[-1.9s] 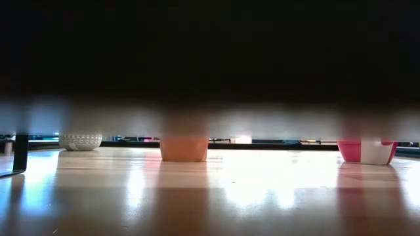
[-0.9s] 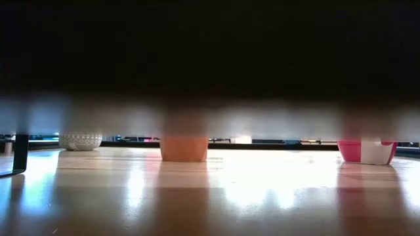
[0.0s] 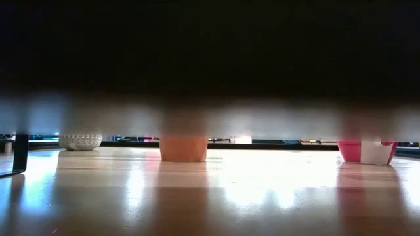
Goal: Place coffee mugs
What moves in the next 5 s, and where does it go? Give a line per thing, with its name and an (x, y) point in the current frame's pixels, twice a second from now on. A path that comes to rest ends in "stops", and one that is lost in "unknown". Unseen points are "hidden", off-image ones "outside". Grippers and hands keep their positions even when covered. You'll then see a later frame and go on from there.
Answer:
orange faceted mug: (184, 136) (182, 136) (184, 134) (177, 133) stops

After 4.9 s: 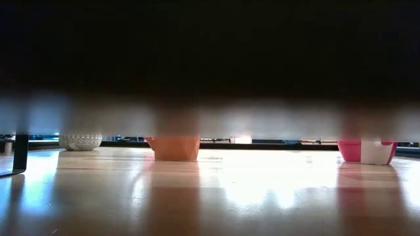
orange faceted mug: (174, 135) (187, 134) hidden hidden hidden (223, 119) (229, 117) (231, 115) (222, 130) (224, 136) (225, 137)

